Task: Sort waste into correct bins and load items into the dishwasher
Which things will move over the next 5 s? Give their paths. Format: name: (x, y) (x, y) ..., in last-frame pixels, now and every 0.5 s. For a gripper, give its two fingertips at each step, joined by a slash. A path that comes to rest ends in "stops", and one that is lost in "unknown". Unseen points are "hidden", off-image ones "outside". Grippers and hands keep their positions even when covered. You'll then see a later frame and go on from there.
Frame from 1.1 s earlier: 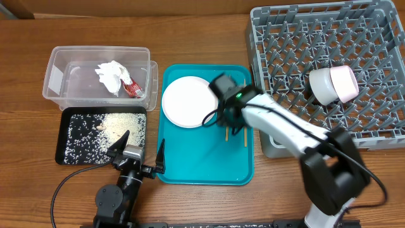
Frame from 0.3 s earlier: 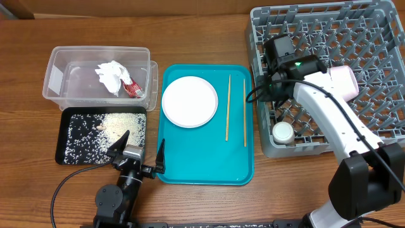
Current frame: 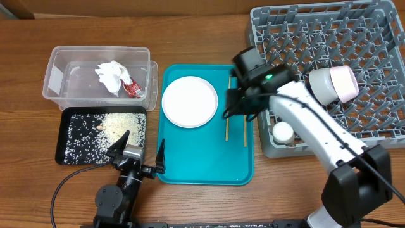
wooden chopstick: (228, 108) (228, 108) (244, 87) (273, 48) (272, 80) stops
wooden chopstick: (245, 113) (245, 113) (245, 113) (245, 113) (245, 113) (245, 113) (241, 117) (251, 97) (271, 63) (271, 82) (271, 82)
pale pink round plate: (190, 102) (190, 102) (190, 102) (190, 102) (190, 102) (190, 102) (190, 102) (190, 102) (190, 102) (196, 96) (209, 82)
robot's right gripper: (225, 109)/(238, 109) (226, 123)/(235, 124) (235, 127)/(235, 127) (275, 77)/(275, 77) (247, 97)/(267, 93) (233, 116)/(248, 115) (241, 123)/(242, 123) (246, 95)/(246, 95) (268, 82)/(280, 79) (221, 90)/(237, 89) (217, 116)/(223, 117)

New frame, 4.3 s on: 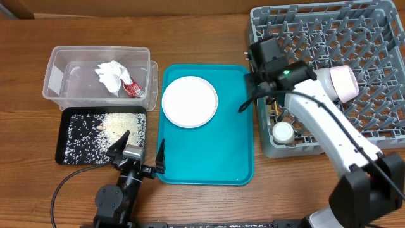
pale pink round plate: (190, 102) (203, 89) (215, 75) (254, 49) (298, 32) (296, 44) (293, 49) stops
robot's right gripper: (250, 85)/(266, 82) (212, 108)/(225, 111) (222, 117)/(222, 117) (302, 51)/(302, 51) (332, 41)/(332, 41) (307, 51)/(324, 53) (263, 72)/(304, 73) (261, 119)/(299, 110) (309, 115)/(352, 107) (294, 133)/(328, 128) (288, 131)/(319, 126)

